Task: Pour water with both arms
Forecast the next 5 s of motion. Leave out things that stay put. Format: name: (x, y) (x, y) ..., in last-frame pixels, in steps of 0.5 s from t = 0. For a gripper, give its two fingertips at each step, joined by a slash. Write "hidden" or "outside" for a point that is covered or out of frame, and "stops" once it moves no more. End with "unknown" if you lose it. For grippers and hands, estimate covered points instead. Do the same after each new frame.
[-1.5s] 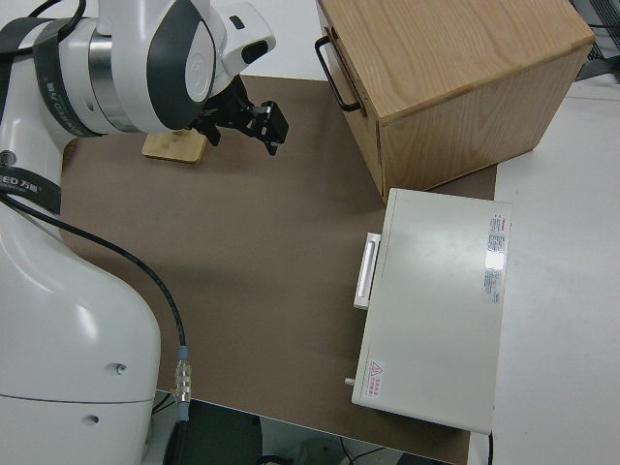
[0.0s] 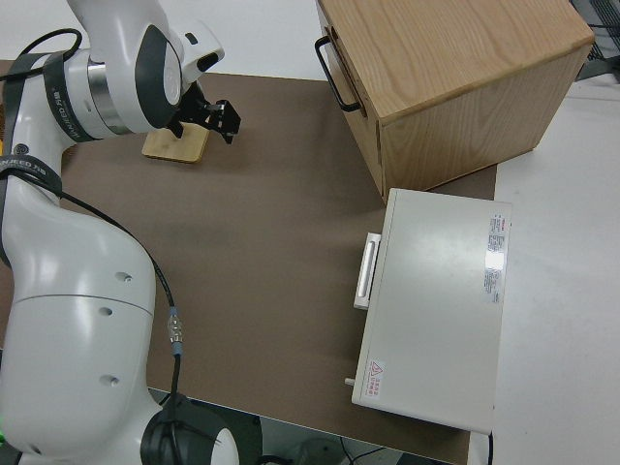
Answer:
pink mug: hidden hidden (172, 95) (172, 95) (172, 95) (172, 95) (172, 95) (172, 95) (181, 91) (191, 87) (201, 82)
black two-finger gripper: (179, 137)/(230, 143) (164, 139)/(212, 145) (148, 142)/(194, 146) (151, 128)/(195, 131) (157, 112)/(198, 114) (162, 96)/(201, 97) (170, 97)/(194, 97) (178, 99)/(187, 99) (188, 94)/(196, 94) (198, 89)/(206, 90) (208, 84)/(216, 85)

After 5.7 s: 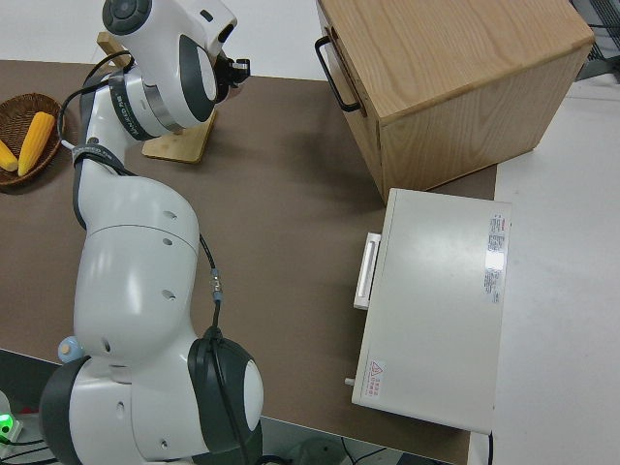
pink mug: (221, 83) (196, 122) (171, 161) (131, 185) (80, 200) (77, 201) stops
black two-finger gripper: (229, 85)/(236, 86) (203, 123)/(211, 125) (177, 160)/(185, 164) (136, 188)/(143, 191) (85, 210)/(91, 211) (72, 205)/(88, 211) (64, 188)/(90, 198) (75, 159)/(111, 172) (128, 153)/(171, 162) (181, 148)/(231, 153) (214, 148)/(269, 152)

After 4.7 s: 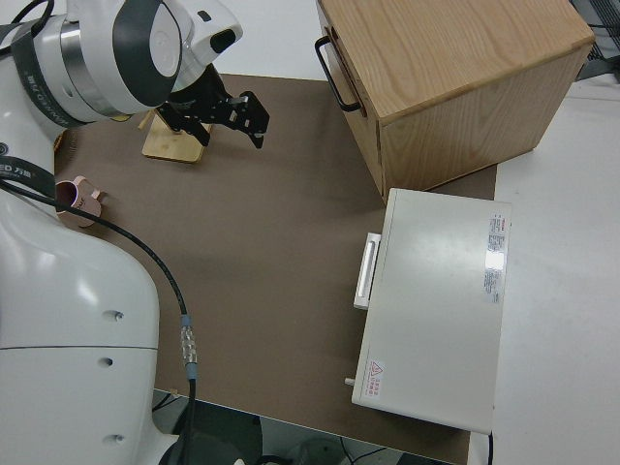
black two-finger gripper: (205, 145)/(259, 148) (221, 150)/(278, 155) (228, 153)/(287, 160) (223, 153)/(282, 160) (220, 153)/(278, 159) (217, 153)/(275, 159) stops

